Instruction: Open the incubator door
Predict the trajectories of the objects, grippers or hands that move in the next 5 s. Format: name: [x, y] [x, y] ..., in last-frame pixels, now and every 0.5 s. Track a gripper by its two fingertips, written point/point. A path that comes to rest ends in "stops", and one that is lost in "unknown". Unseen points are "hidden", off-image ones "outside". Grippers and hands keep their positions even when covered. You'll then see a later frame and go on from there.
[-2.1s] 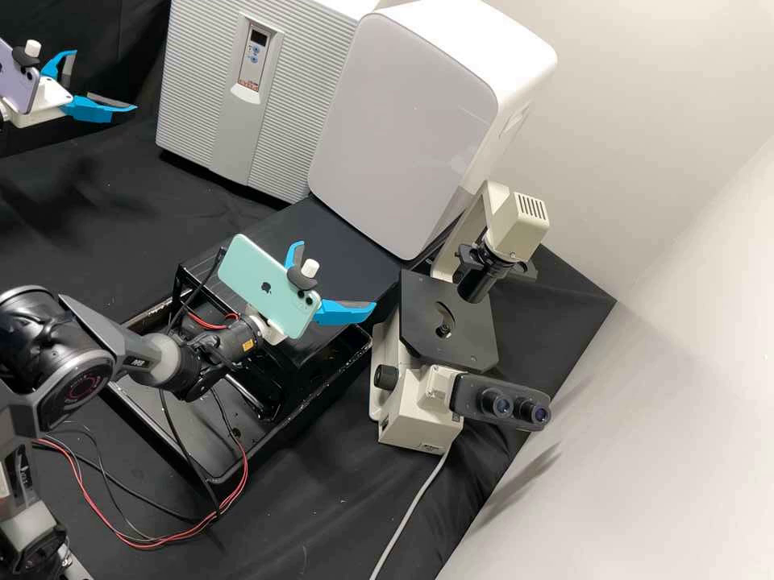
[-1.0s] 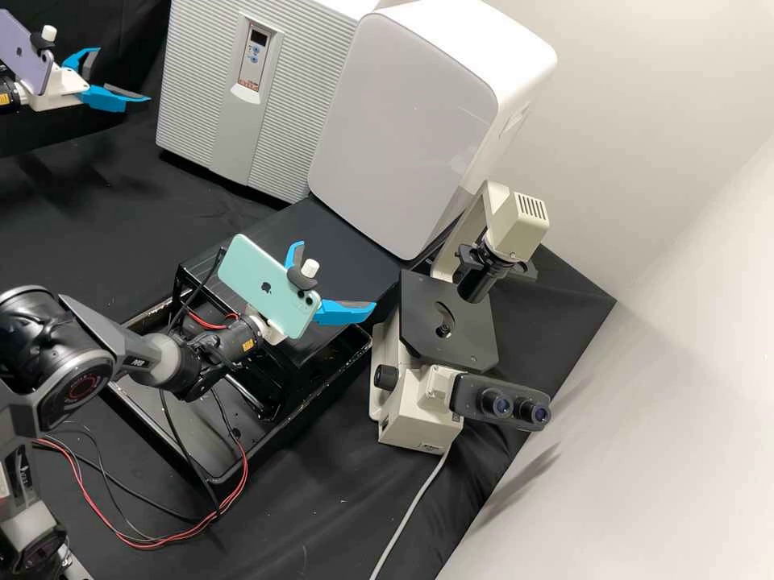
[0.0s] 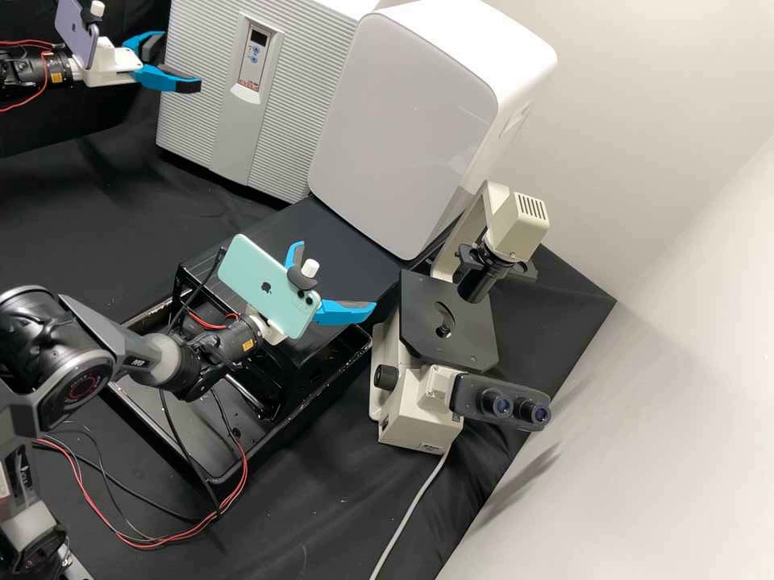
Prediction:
left gripper: [166, 33]/[201, 85] [172, 42]/[207, 93] [171, 44]/[205, 95] [171, 47]/[201, 99] [170, 51]/[199, 99] [171, 52]/[196, 89] [171, 51]/[189, 80] [171, 51]/[183, 74] [173, 55]/[181, 75] [175, 60]/[180, 77] [175, 64]/[178, 78]

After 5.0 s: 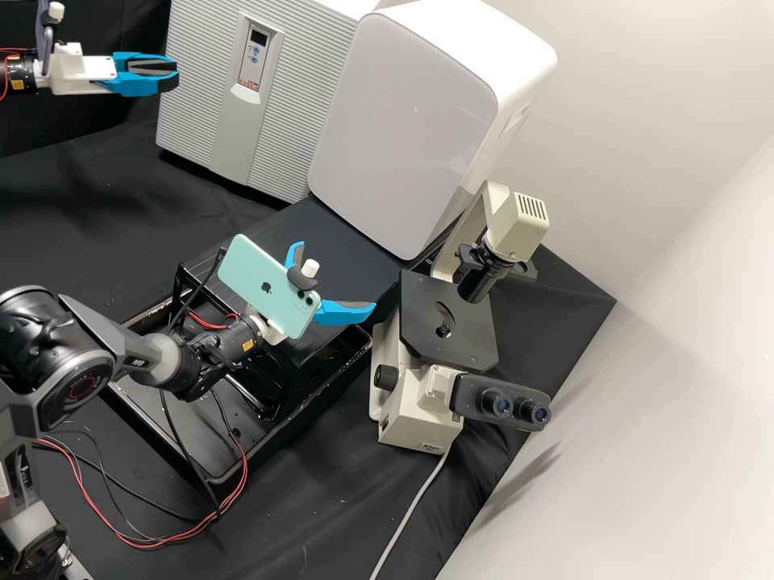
left gripper: [177, 64]/[179, 79] [150, 58]/[156, 72] [134, 42]/[151, 61] [135, 23]/[163, 52] [157, 23]/[191, 66] [164, 23]/[201, 73] [173, 27]/[208, 77] [171, 37]/[206, 88] [170, 39]/[205, 89] [169, 35]/[202, 84] [170, 34]/[201, 79]

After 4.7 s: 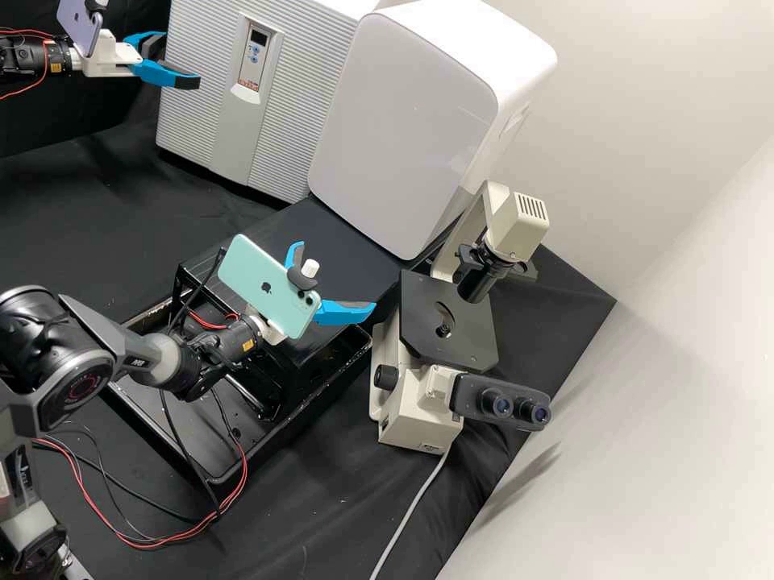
left gripper: [168, 34]/[201, 82] [172, 34]/[202, 76] [174, 34]/[201, 72] [175, 34]/[200, 68] [176, 34]/[199, 65] [175, 36]/[196, 64] [174, 36]/[193, 63] [174, 36]/[193, 63] [173, 37]/[193, 63] [171, 40]/[189, 64] [166, 46]/[181, 69]

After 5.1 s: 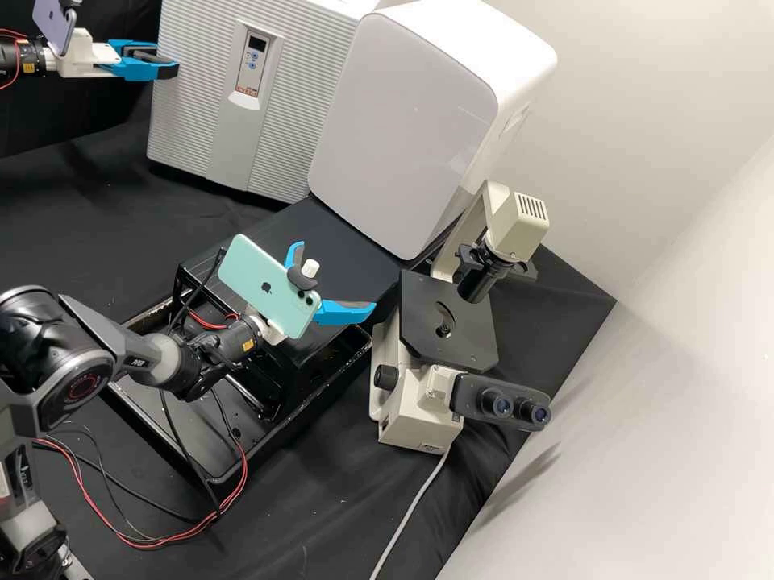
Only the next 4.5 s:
grey ribbed incubator door: [247, 95] [244, 100] [244, 100] [244, 100] [244, 100] [244, 100] [244, 100] [252, 109] [262, 120] [272, 130]
left gripper: [164, 47]/[179, 70] [154, 52]/[158, 70] [137, 46]/[143, 63] [131, 42]/[140, 56] [126, 37]/[137, 50] [127, 36]/[138, 47] [151, 47]/[157, 57] [159, 64]/[163, 75] [163, 83]/[166, 96] [167, 101]/[168, 116]

